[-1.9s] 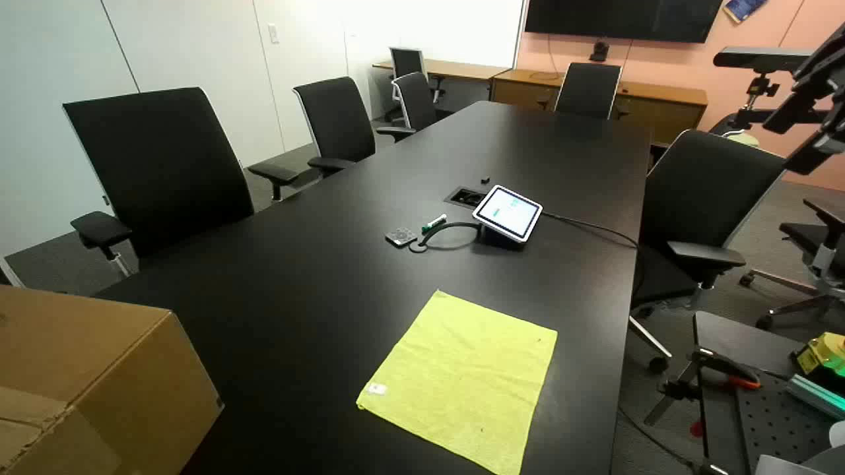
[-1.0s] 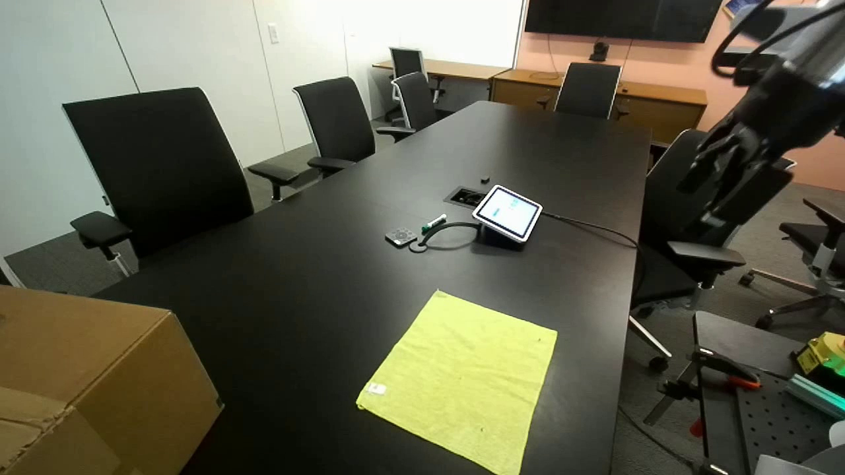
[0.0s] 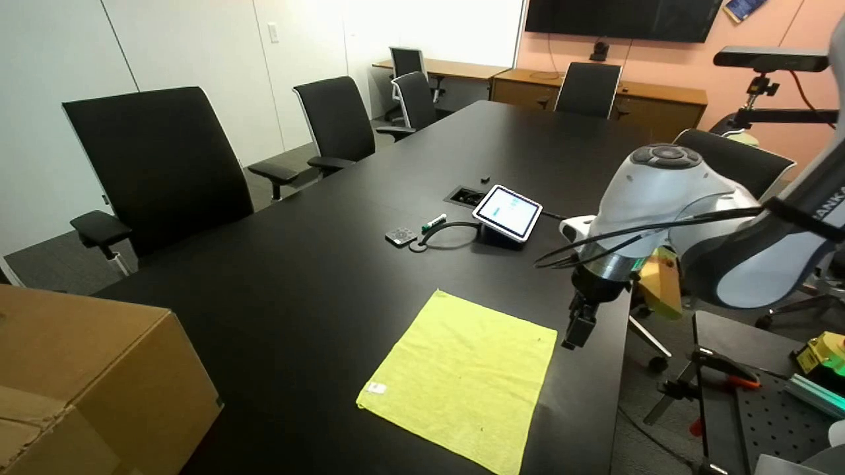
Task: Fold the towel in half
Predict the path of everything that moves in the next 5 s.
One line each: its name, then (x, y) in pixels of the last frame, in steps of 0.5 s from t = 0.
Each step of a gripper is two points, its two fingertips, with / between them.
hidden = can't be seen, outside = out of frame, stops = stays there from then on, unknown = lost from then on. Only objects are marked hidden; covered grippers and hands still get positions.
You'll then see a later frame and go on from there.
yellow towel: (462, 377) (462, 377) (462, 377) (462, 377) (462, 377) (462, 377) (463, 377) (472, 377) (497, 375) (505, 373) (502, 365)
gripper: (573, 311)/(567, 345) (562, 335)/(549, 366) (556, 352)/(538, 380) (549, 330)/(530, 353) (542, 318)/(528, 341) (548, 327)/(537, 351) (545, 331)/(536, 356) (544, 345)/(541, 356) (574, 355)/(574, 356) (577, 340)/(577, 341) (543, 299)/(543, 300)

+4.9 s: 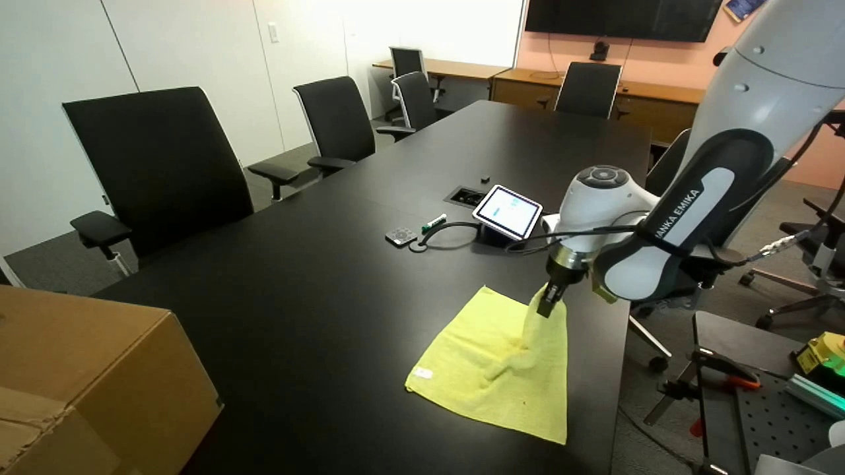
yellow towel: (503, 365) (496, 362) (489, 359) (486, 358) (486, 358) (486, 358) (487, 357) (491, 356) (498, 356) (496, 355) (485, 352)
gripper: (549, 305)/(549, 305) (509, 275)/(508, 277) (506, 274)/(491, 286) (518, 303)/(495, 330) (528, 359)/(512, 396) (540, 365)/(525, 399) (542, 363)/(527, 395) (542, 376)/(534, 393) (562, 387)/(561, 390) (547, 356)/(547, 357) (490, 337)/(490, 338)

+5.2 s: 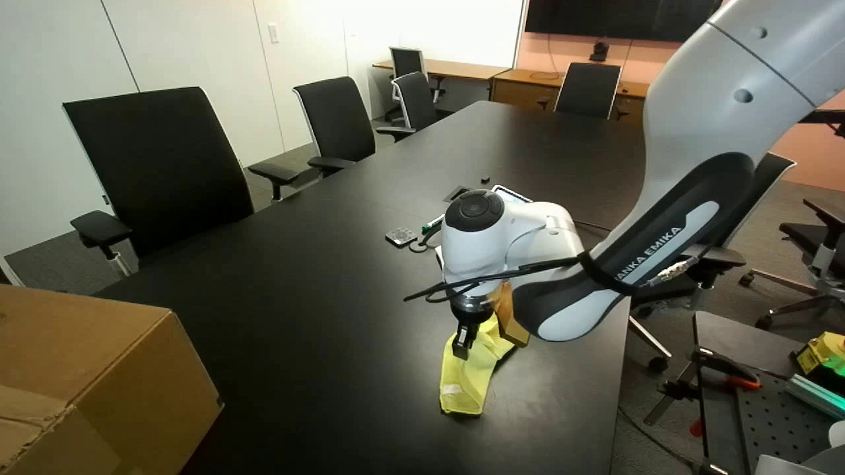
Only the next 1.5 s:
gripper: (472, 335)/(471, 338) (467, 304)/(455, 327) (513, 248)/(492, 282) (586, 197)/(564, 234)

